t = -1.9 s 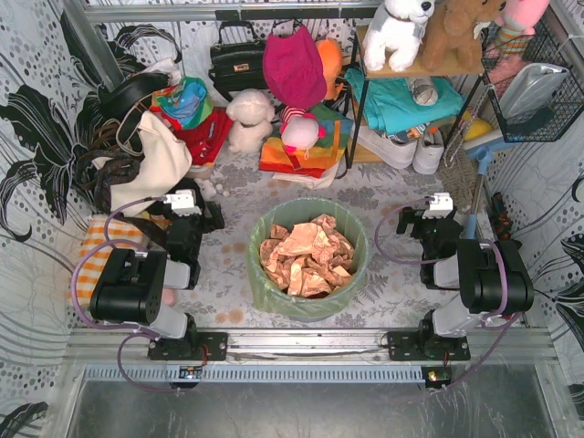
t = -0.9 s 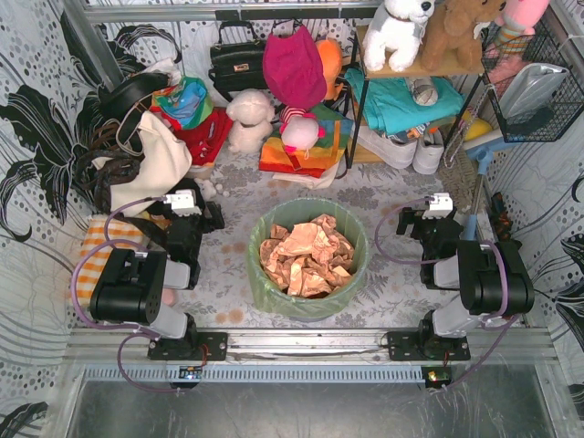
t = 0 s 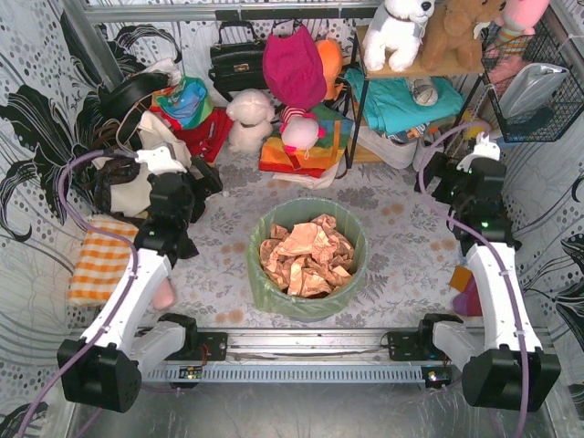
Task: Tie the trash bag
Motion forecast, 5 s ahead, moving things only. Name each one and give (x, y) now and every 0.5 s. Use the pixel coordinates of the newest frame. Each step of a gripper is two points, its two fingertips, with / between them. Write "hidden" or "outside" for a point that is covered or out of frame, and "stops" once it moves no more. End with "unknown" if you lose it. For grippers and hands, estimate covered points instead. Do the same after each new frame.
green trash bag with crumpled paper: (308, 258) (308, 258) (308, 258) (308, 258) (307, 253) (306, 230) (306, 212) (307, 204) stops
blue trash bin: (308, 262) (308, 262) (308, 262) (308, 262) (308, 258) (308, 234) (308, 217) (308, 211) stops
robot's left gripper: (186, 179)/(216, 168) (208, 185)/(238, 177) (238, 222)/(266, 220) (243, 235)/(263, 235) (247, 242)/(257, 242) (257, 226)/(257, 226) (253, 191)/(253, 191) (250, 181)/(265, 182) (205, 175)/(236, 170) (196, 222)/(225, 210) (224, 259)/(247, 246)
robot's right gripper: (421, 173)/(453, 182) (401, 178)/(428, 186) (353, 220)/(376, 220) (357, 233)/(373, 233) (356, 241)/(363, 241) (356, 226)/(356, 226) (353, 189)/(353, 189) (349, 180)/(362, 180) (379, 158)/(414, 163) (390, 201)/(421, 210) (374, 213)/(398, 221)

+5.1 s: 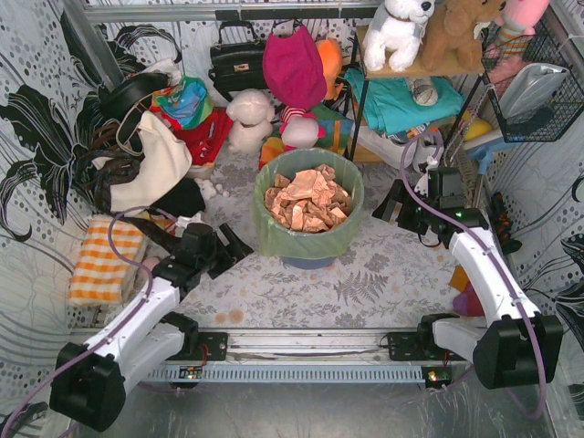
robot's left gripper: (230, 264)/(251, 250) (254, 266)/(265, 245) (256, 266)/(263, 243) (273, 268)/(279, 249) (276, 264)/(278, 256) (272, 257)/(273, 256) (265, 244)/(265, 244) (259, 241)/(259, 241) (253, 236)/(253, 236) (247, 236)/(247, 236) (250, 239)/(253, 238)
robot's right gripper: (374, 213)/(397, 221) (374, 212)/(397, 220) (374, 213)/(397, 221) (375, 213)/(397, 221) (375, 213)/(397, 222) (368, 227)/(386, 235) (352, 232)/(362, 239) (348, 236)/(352, 239) (359, 237)/(359, 237) (375, 240)/(376, 240) (359, 232)/(372, 236)

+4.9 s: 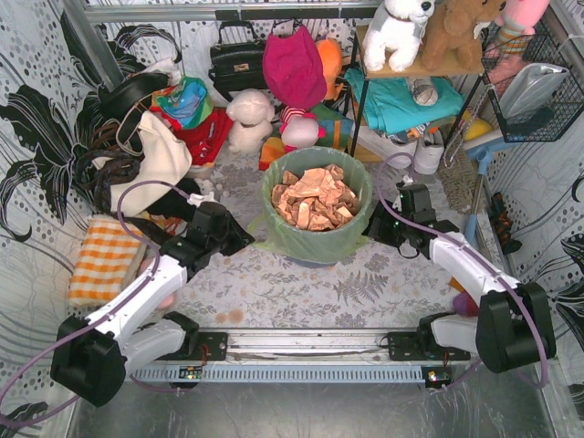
green trash bag with crumpled paper: (315, 207) (315, 207) (316, 204) (316, 204) (316, 201) (316, 199) (316, 202) (305, 212) (304, 216) (300, 218) (309, 210)
blue trash bin: (316, 209) (316, 209) (316, 209) (315, 212) (315, 214) (315, 217) (315, 220) (302, 227) (301, 233) (299, 237) (308, 232)
robot's left gripper: (250, 240)/(253, 238) (252, 239)/(254, 238) (250, 237)/(250, 237) (249, 229)/(249, 229) (247, 208)/(247, 208) (253, 199)/(253, 199) (275, 196)/(275, 196) (303, 195)/(303, 195) (294, 168)/(294, 168) (277, 147)/(277, 147) (283, 143)/(283, 143)
robot's right gripper: (360, 231)/(373, 236) (353, 235)/(362, 239) (360, 239)/(360, 239) (372, 222)/(372, 222) (379, 199)/(379, 199) (375, 184)/(375, 184) (336, 190)/(336, 190) (309, 186)/(309, 186) (312, 172)/(312, 172) (337, 163)/(337, 163) (343, 164)/(343, 164)

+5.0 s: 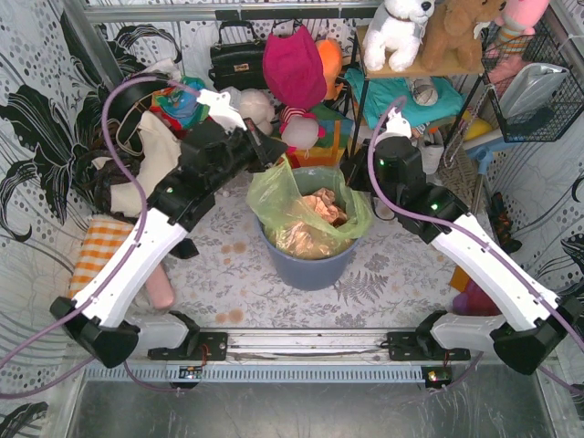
green trash bag with crumpled paper: (309, 210) (314, 204) (313, 206) (314, 202) (317, 190) (314, 192) (314, 194) (313, 190) (311, 194) (311, 196) (308, 189)
robot's left gripper: (284, 144)/(284, 144) (302, 124)/(302, 124) (284, 130)/(284, 130) (259, 145)/(259, 145) (244, 106)/(244, 106) (227, 124)/(243, 128) (276, 136)/(286, 142) (280, 115)/(284, 119) (250, 115)/(252, 117) (263, 132)/(273, 140) (269, 99)/(276, 107)
robot's right gripper: (344, 163)/(344, 163) (342, 138)/(342, 138) (355, 137)/(355, 137) (354, 133)/(354, 133) (384, 114)/(384, 114) (373, 132)/(382, 129) (354, 149)/(363, 147) (348, 117)/(351, 115) (347, 105)/(349, 104) (334, 135)/(341, 132) (342, 92)/(345, 90)

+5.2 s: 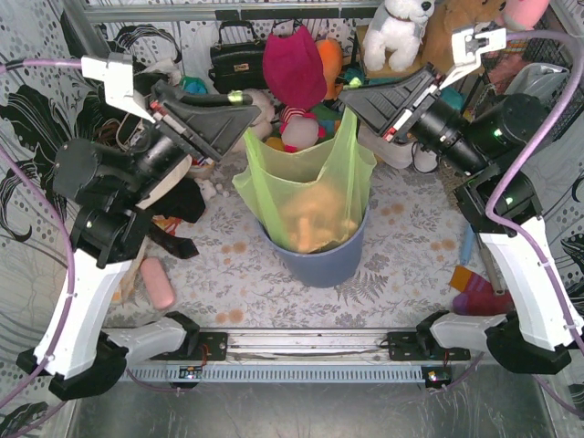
green trash bag with crumpled paper: (307, 186) (316, 192) (327, 196) (336, 200) (336, 200) (336, 200) (337, 200) (336, 200) (336, 200) (335, 199) (324, 196)
blue trash bin: (313, 230) (322, 232) (327, 230) (331, 228) (332, 228) (332, 228) (332, 228) (332, 228) (332, 228) (332, 228) (322, 231)
robot's left gripper: (248, 97)/(256, 106) (270, 106)/(277, 111) (250, 110)/(259, 120) (290, 154)/(298, 165) (329, 173)/(326, 188) (330, 176)/(326, 194) (355, 177)/(346, 192) (341, 188)/(338, 207) (349, 191)/(343, 209) (350, 184)/(349, 185) (274, 124)/(274, 124)
robot's right gripper: (345, 90)/(348, 88) (335, 109)/(337, 108) (344, 102)/(346, 100) (346, 114)/(348, 112) (353, 113)/(355, 112) (357, 118)/(360, 117) (355, 124)/(357, 123) (340, 122)/(343, 121) (329, 120)/(333, 119) (344, 121)/(344, 121) (361, 116)/(361, 116)

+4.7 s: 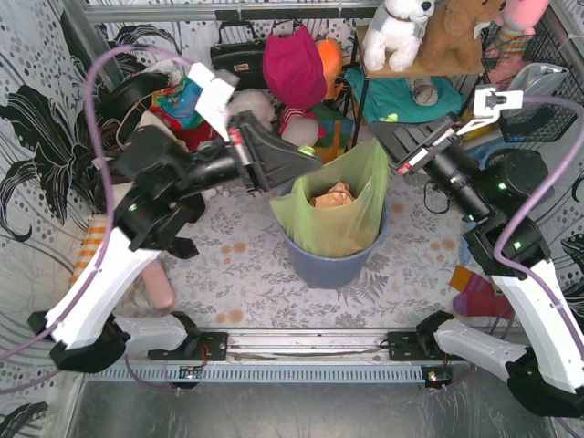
green trash bag with crumpled paper: (335, 199) (316, 194) (305, 192) (305, 182) (308, 181) (309, 181) (297, 183) stops
blue trash bin: (332, 228) (314, 233) (303, 235) (306, 227) (311, 223) (311, 220) (299, 224) stops
robot's left gripper: (321, 159)/(321, 159) (283, 96)/(283, 96) (273, 112)/(273, 112) (272, 99)/(272, 99) (269, 66)/(269, 66) (270, 77)/(270, 77) (256, 100)/(265, 102) (231, 103)/(252, 107) (256, 111)/(270, 121) (329, 158)/(344, 171) (334, 156)/(351, 165)
robot's right gripper: (373, 122)/(373, 122) (345, 93)/(345, 93) (345, 112)/(345, 112) (348, 104)/(348, 104) (349, 85)/(349, 85) (334, 89)/(334, 89) (335, 112)/(336, 112) (351, 95)/(363, 92) (340, 97)/(353, 95) (343, 101)/(353, 99) (350, 93)/(350, 93)

